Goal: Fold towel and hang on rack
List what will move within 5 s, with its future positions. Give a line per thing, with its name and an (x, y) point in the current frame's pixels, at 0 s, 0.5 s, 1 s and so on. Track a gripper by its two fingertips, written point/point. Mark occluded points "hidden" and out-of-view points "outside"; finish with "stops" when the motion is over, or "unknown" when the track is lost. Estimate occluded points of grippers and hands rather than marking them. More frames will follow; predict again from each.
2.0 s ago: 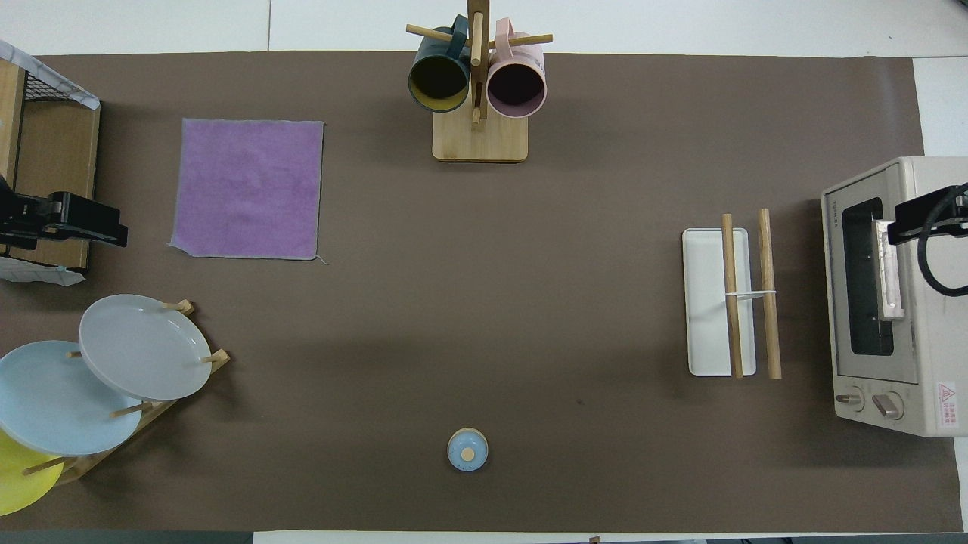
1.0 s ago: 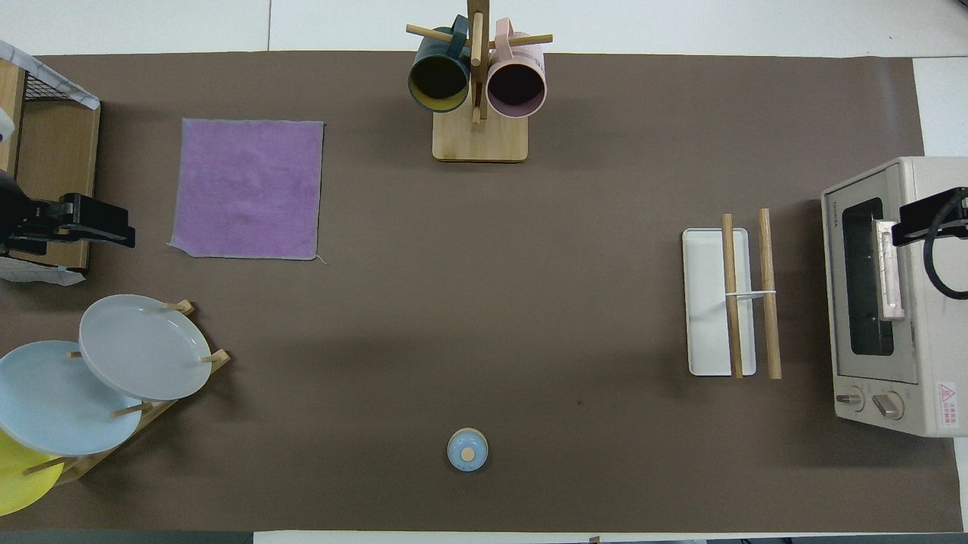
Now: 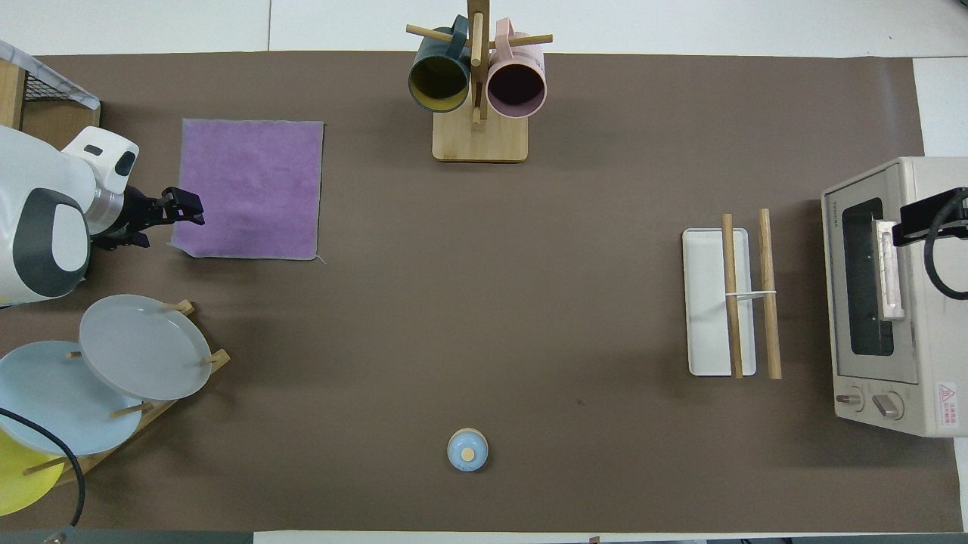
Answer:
purple and grey towel: (250, 189) (250, 189) (249, 189) (248, 191) (247, 192) (247, 192) (251, 190) (265, 191) (287, 197) stops
robot's left gripper: (197, 218)/(145, 239) (197, 221)/(153, 246) (192, 221)/(156, 245) (190, 234)/(175, 244) (186, 238)/(185, 238) (186, 225)/(185, 226) (192, 214)/(191, 215) (230, 204)/(230, 204) (299, 237)/(298, 237) (293, 240)/(258, 238) (278, 222)/(226, 225)

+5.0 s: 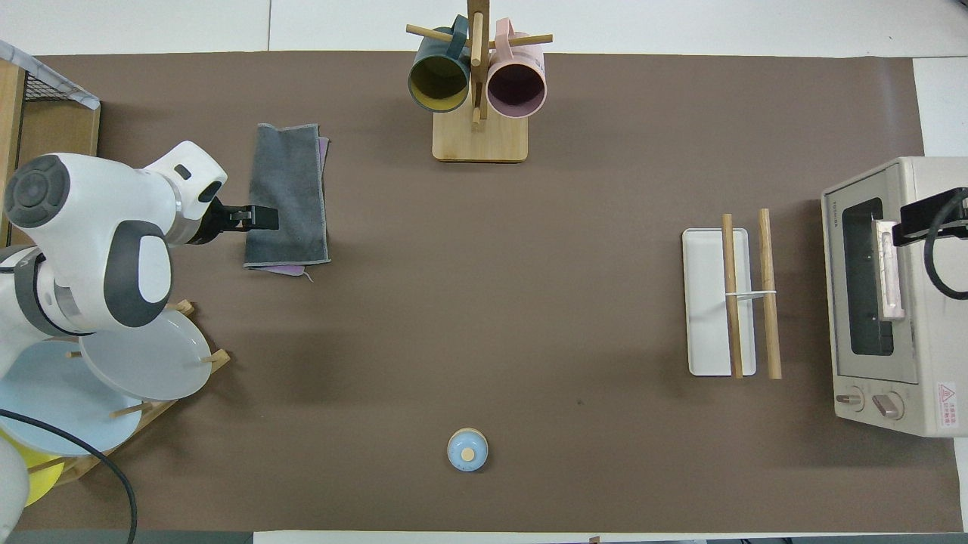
purple and grey towel: (287, 198) (287, 198) (287, 198) (287, 198) (287, 198) (287, 197) (280, 196) (284, 203) (325, 210) (389, 228) (476, 257)
robot's left gripper: (275, 222)/(223, 225) (268, 220)/(223, 227) (277, 220)/(235, 228) (277, 223)/(244, 228) (270, 226)/(254, 228) (265, 227)/(262, 228) (255, 200)/(252, 202) (263, 186)/(260, 189) (302, 185)/(301, 190) (369, 202)/(370, 207) (453, 232)/(455, 238)
robot's right gripper: outside/(902, 235) outside/(902, 235) outside/(902, 235) outside/(902, 235) outside/(902, 235) outside/(902, 235) outside/(902, 235) outside/(902, 235) outside/(899, 235) (860, 240)/(795, 203) (650, 216)/(635, 123)

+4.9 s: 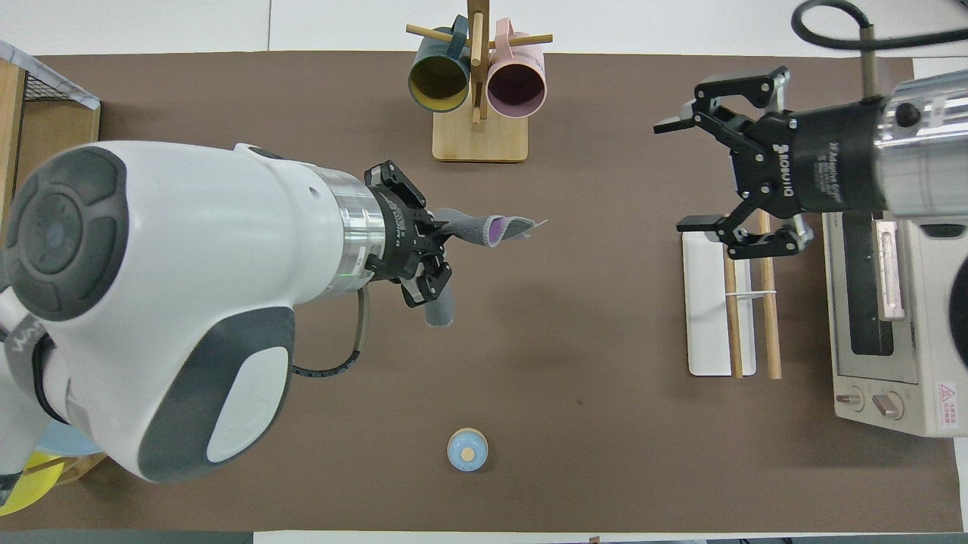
purple and grey towel: (464, 254) (521, 267) (523, 265) (525, 262) (527, 260) (527, 257) (528, 251) (541, 250) (592, 277) (647, 281) (742, 295)
robot's left gripper: (435, 226)/(437, 232) (503, 251)/(506, 256) (506, 249)/(509, 255) (507, 245)/(509, 251) (507, 244)/(510, 249) (508, 242)/(511, 247) (508, 241)/(511, 247) (500, 226)/(519, 266) (472, 202)/(508, 280) (377, 174)/(398, 251) (268, 145)/(268, 222)
robot's right gripper: (695, 223)/(669, 137) (562, 244)/(553, 154) (580, 256)/(568, 170) (605, 278)/(584, 194) (579, 271)/(561, 190) (547, 246)/(539, 211) (542, 230)/(541, 229) (542, 231)/(541, 229) (589, 253)/(588, 252) (692, 270)/(691, 269) (785, 286)/(784, 286)

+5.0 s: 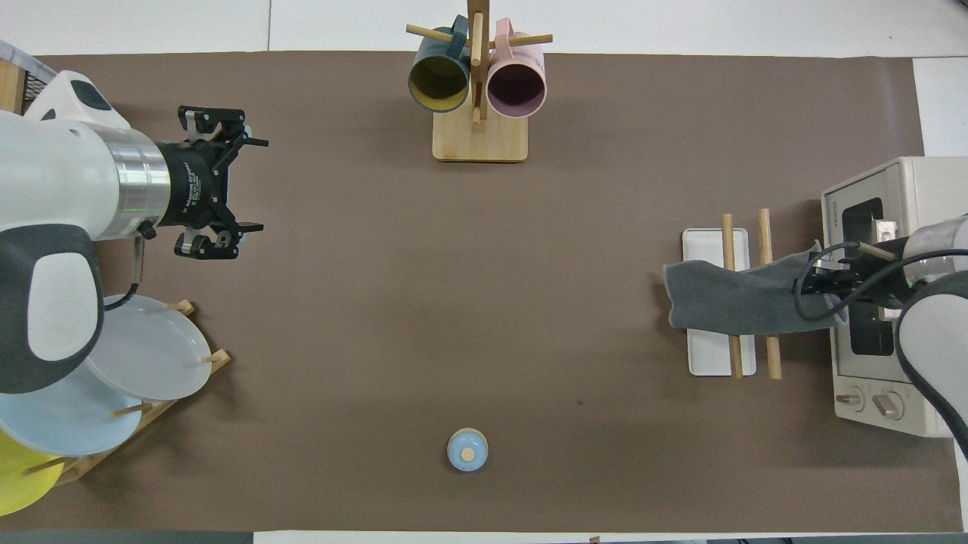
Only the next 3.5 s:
robot's left gripper: (261, 145)/(259, 221) (231, 166)/(198, 230) (168, 192)/(102, 231) (119, 237)/(35, 251) (129, 247)/(45, 255) (122, 249)/(36, 256) stops
robot's right gripper: (794, 287)/(792, 286) (821, 291)/(820, 290) (835, 295)/(806, 286) (868, 297)/(808, 282) (931, 281)/(851, 275) (945, 249)/(858, 238) (924, 241)/(838, 230) (925, 239)/(839, 228)

